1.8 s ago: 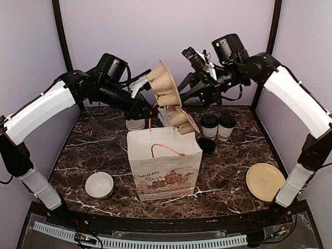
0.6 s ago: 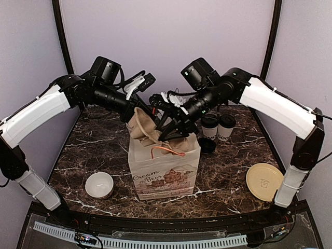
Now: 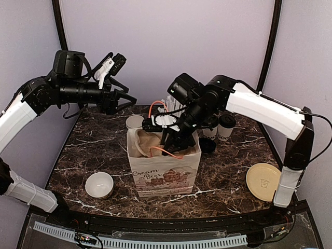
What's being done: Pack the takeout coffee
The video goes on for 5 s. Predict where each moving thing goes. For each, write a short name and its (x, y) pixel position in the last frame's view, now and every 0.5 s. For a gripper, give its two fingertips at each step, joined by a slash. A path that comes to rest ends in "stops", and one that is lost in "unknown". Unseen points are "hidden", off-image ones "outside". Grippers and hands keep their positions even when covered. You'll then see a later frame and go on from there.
brown cardboard cup carrier: (160, 147) (167, 161) hidden hidden hidden hidden hidden hidden (172, 160) (172, 173) (172, 171)
white paper bag with orange handles: (164, 161) (173, 162) (178, 167) (178, 167) (178, 168) (182, 171) (183, 171) (179, 162) (170, 150) (175, 181) (178, 178)
robot's left gripper: (128, 91)/(136, 102) (126, 94)/(135, 104) (128, 96)/(137, 106) (129, 100)/(137, 110) (131, 101)/(139, 112) (142, 110)/(146, 122) (161, 110)/(163, 121) (173, 115)/(173, 115) (170, 111)/(170, 111) (172, 149)/(172, 150) (172, 147)/(172, 147)
robot's right gripper: (164, 154)/(162, 147) (173, 165)/(172, 158) (176, 175)/(174, 169) (175, 186)/(174, 179) (179, 188)/(175, 172) (179, 175)/(175, 157) (180, 172)/(175, 154) (185, 156)/(180, 137) (211, 117)/(210, 98) (219, 122)/(221, 107) (222, 116)/(227, 104)

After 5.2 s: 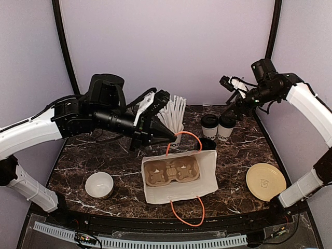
white paper bag with orange handles: (179, 177) (172, 151) (171, 149) (170, 146) (168, 140) (154, 146) (153, 146) (154, 145) (166, 141) (169, 153) (169, 152)
robot's left gripper: (175, 138)/(175, 138) (168, 111)/(169, 113) (164, 96)/(171, 105) (170, 99)/(170, 99) (165, 79)/(165, 79) (152, 95)/(163, 106) (146, 86)/(156, 99) (159, 94)/(159, 94) (160, 83)/(161, 84) (152, 88)/(161, 100) (136, 87)/(144, 103)
robot's right gripper: (222, 115)/(227, 104) (212, 135)/(207, 117) (198, 151)/(189, 131) (181, 125)/(181, 124) (177, 93)/(177, 93) (180, 133)/(178, 116) (170, 131)/(168, 113) (156, 125)/(156, 125) (166, 104)/(166, 104) (203, 110)/(204, 91) (226, 116)/(234, 106)

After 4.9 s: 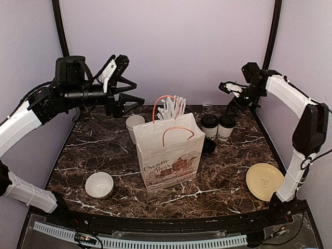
white paper bag with orange handles: (169, 152) (169, 152) (169, 152) (169, 152) (169, 152) (169, 152) (169, 152) (169, 152) (165, 150) (159, 144) (158, 142)
white coffee cup with black lid, lettered GOO: (226, 128) (226, 128) (226, 128) (226, 128) (227, 127) (226, 128) (232, 114) (227, 105) (208, 104) (186, 111) (173, 131)
robot's left gripper: (136, 86)/(143, 102) (138, 96)/(145, 112) (138, 97)/(145, 113) (139, 97)/(145, 113) (139, 97)/(145, 113) (139, 98)/(146, 114) (142, 98)/(148, 113) (153, 97)/(160, 110) (165, 100)/(165, 100) (163, 98)/(164, 98) (158, 97)/(159, 98)
robot's right gripper: (226, 114)/(234, 104) (225, 115)/(234, 105) (223, 121)/(232, 112) (223, 121)/(231, 113) (223, 121)/(231, 113) (225, 123)/(232, 116) (231, 117)/(238, 110) (235, 102)/(240, 90) (213, 112)/(212, 95) (200, 113)/(198, 94) (176, 135)/(176, 115)

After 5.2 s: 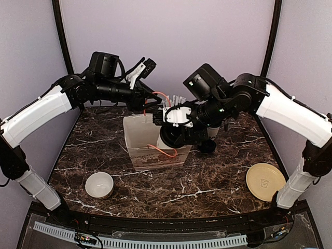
white paper bag with orange handles: (158, 142) (162, 158) (165, 160) (165, 163) (167, 166) (168, 164) (168, 165) (168, 164) (167, 161) (166, 157) (162, 155)
white coffee cup with black lid, lettered GOO: (170, 139) (172, 161) (174, 159) (175, 160) hidden hidden hidden hidden hidden hidden (167, 161)
robot's left gripper: (157, 96)/(161, 102) (134, 83)/(141, 95) (144, 110)/(153, 118) (146, 118)/(154, 125) (145, 119)/(153, 126) (147, 121)/(154, 128) (148, 123)/(155, 130) (148, 124)/(155, 131) (148, 125)/(155, 131) (148, 125)/(155, 131) (146, 123)/(153, 129)
robot's right gripper: (176, 143)/(175, 123) (180, 166)/(175, 145) (182, 166)/(175, 147) (183, 169)/(175, 150) (185, 169)/(177, 150) (182, 165)/(177, 147) (180, 164)/(175, 146) (177, 165)/(173, 147) (175, 163)/(171, 145) (173, 162)/(170, 145) (166, 164)/(162, 147)

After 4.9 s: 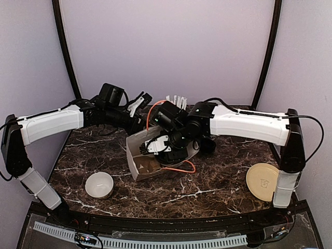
brown cardboard cup carrier: (157, 163) hidden (162, 182) (162, 166) (163, 163) (163, 163) (163, 163) (167, 166) hidden hidden hidden
white paper bag with orange handles: (162, 151) (159, 167) (162, 170) (165, 160) (168, 154) (167, 154) (167, 154) (168, 153) (164, 148) stops
white coffee cup with black lid, lettered GOO: (167, 158) (165, 170) (167, 174) (167, 163) (171, 160) (171, 160) (171, 160) (174, 161) hidden hidden hidden
robot's left gripper: (148, 124)/(154, 131) (141, 118)/(148, 124) (138, 116)/(146, 122) (123, 89)/(129, 99) (139, 107)/(140, 115) (149, 116)/(149, 122) (151, 122)/(151, 122) (152, 114)/(152, 114) (153, 113)/(154, 115) (138, 94)/(148, 104) (129, 85)/(141, 97)
robot's right gripper: (168, 161)/(165, 144) (170, 172)/(167, 157) (172, 177)/(168, 161) (172, 174)/(166, 152) (173, 172)/(169, 156) (173, 170)/(170, 154) (174, 170)/(170, 154) (181, 172)/(175, 156) (174, 131)/(171, 111) (208, 108)/(211, 94) (213, 124)/(219, 114)

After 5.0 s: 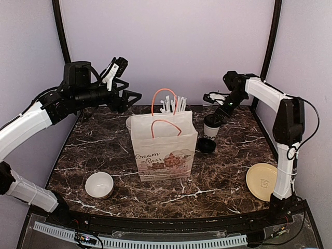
white coffee cup with black lid, lettered DMO: (212, 128) (211, 128) (209, 137) (203, 157) (197, 178) (172, 187) (161, 189) stops
robot's left gripper: (129, 85)/(141, 97) (129, 86)/(141, 97) (129, 86)/(141, 97) (127, 63)/(138, 73) (129, 82)/(139, 93) (112, 92)/(120, 104) (113, 110)/(120, 123) (142, 164)/(140, 184) (155, 176)/(154, 197) (160, 172)/(160, 193) (162, 173)/(163, 192)
robot's right gripper: (213, 125)/(220, 114) (211, 124)/(217, 116) (213, 119)/(219, 111) (224, 138)/(228, 125) (209, 180)/(205, 164) (170, 194)/(165, 178) (168, 198)/(160, 175) (193, 178)/(179, 150) (218, 157)/(209, 131) (221, 160)/(212, 136) (221, 161)/(213, 137)

